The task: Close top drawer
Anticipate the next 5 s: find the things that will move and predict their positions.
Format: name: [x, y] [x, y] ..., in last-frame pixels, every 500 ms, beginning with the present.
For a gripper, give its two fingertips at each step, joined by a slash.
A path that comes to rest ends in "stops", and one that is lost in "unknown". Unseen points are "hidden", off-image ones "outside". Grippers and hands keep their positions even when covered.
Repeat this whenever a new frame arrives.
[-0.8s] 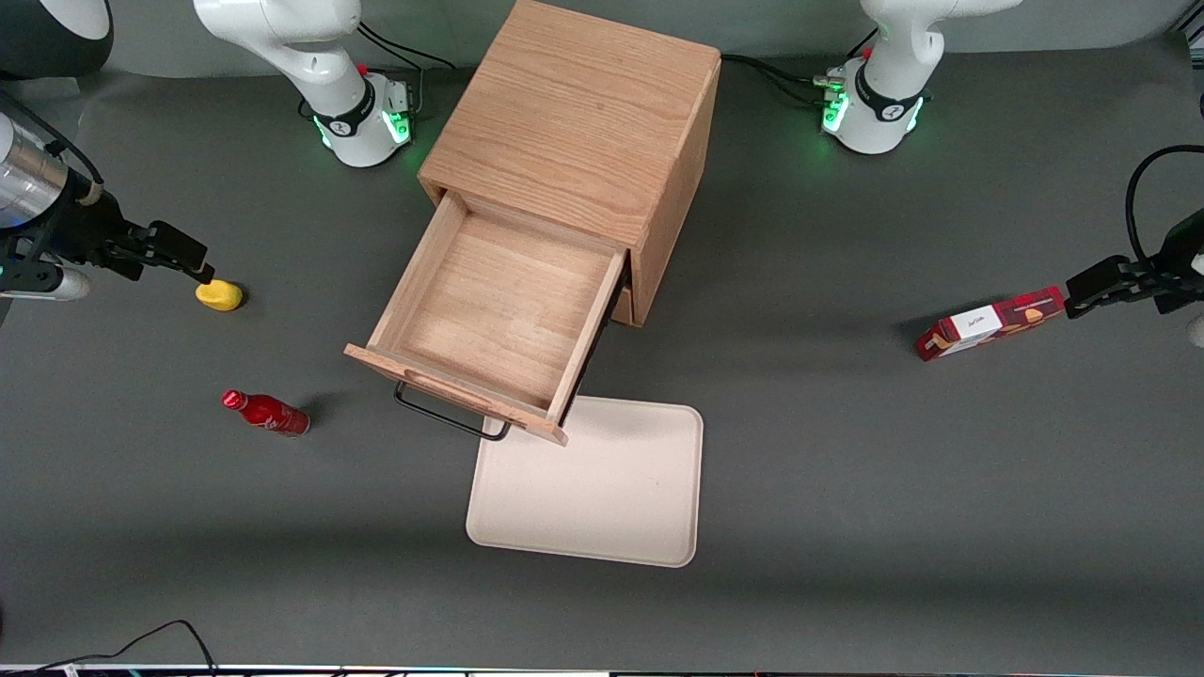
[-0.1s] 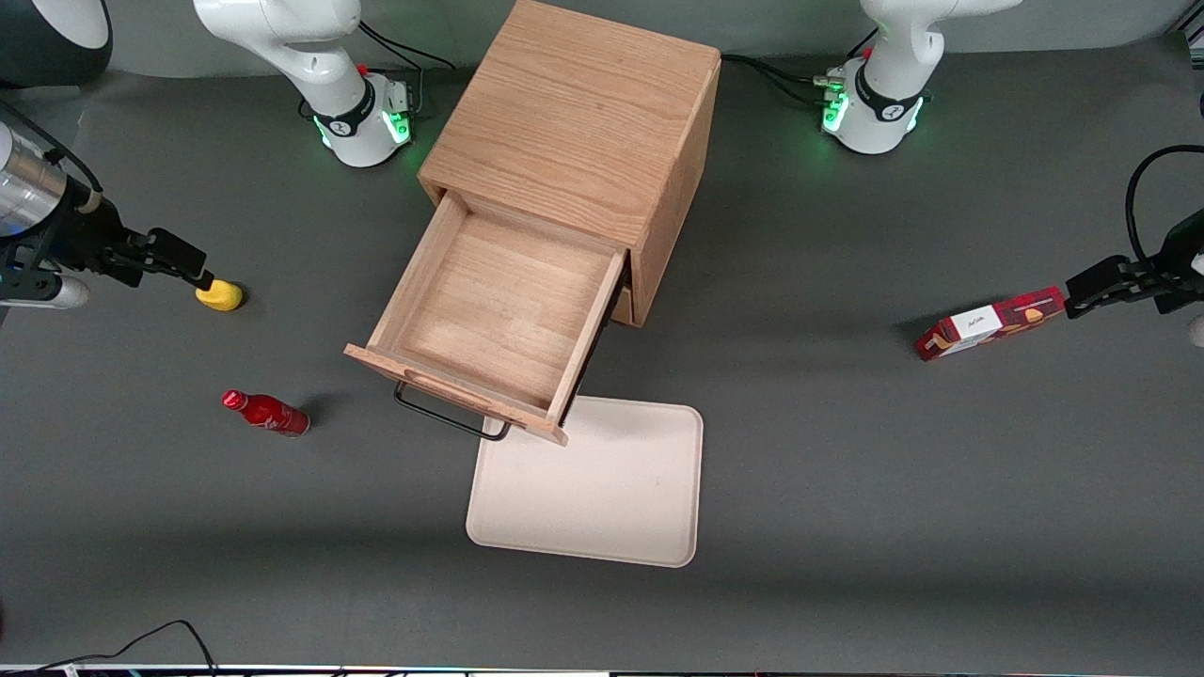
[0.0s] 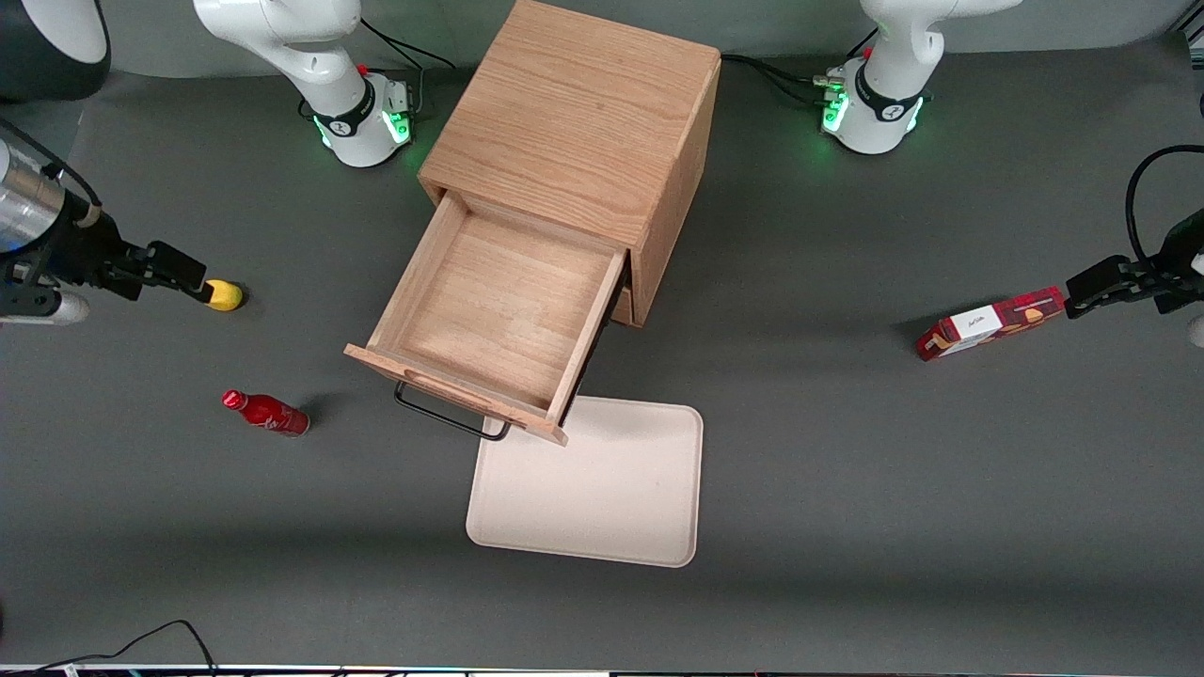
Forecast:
gripper: [143, 294]/[209, 297] [175, 371]/[243, 366] [256, 425]/[312, 400] [318, 449]/[362, 405] [366, 466]/[404, 415] [389, 464]/[423, 412] [407, 459]/[440, 408] [407, 460]/[440, 409] [416, 462]/[448, 413] [419, 463]/[452, 413] [430, 450]/[463, 400]

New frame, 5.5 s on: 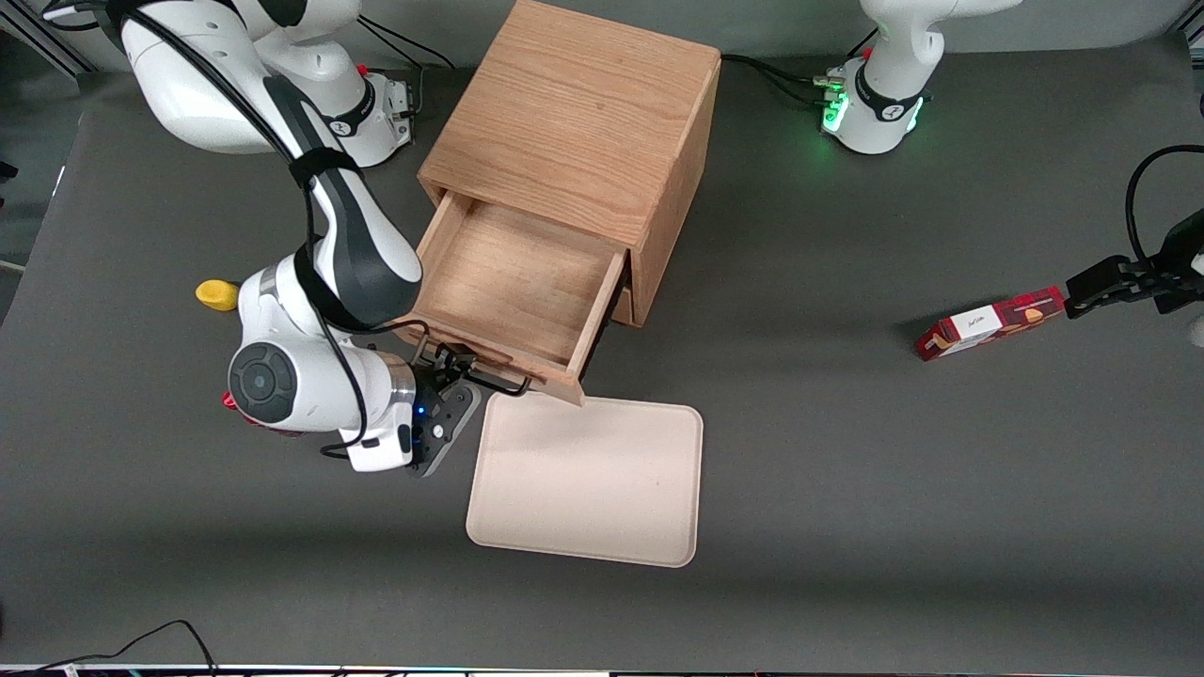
wooden top drawer: [519, 273] [532, 243] [544, 215] [558, 185] [565, 169] stops
gripper: [443, 421]/[475, 372] [459, 389]/[491, 339] [475, 362]/[507, 313] [496, 332]/[527, 283] [505, 316]/[536, 268] [511, 304]/[541, 256] [509, 303]/[540, 255] [499, 293]/[531, 243] [458, 291]/[498, 239] [308, 305]/[368, 271] [165, 294]/[235, 285]

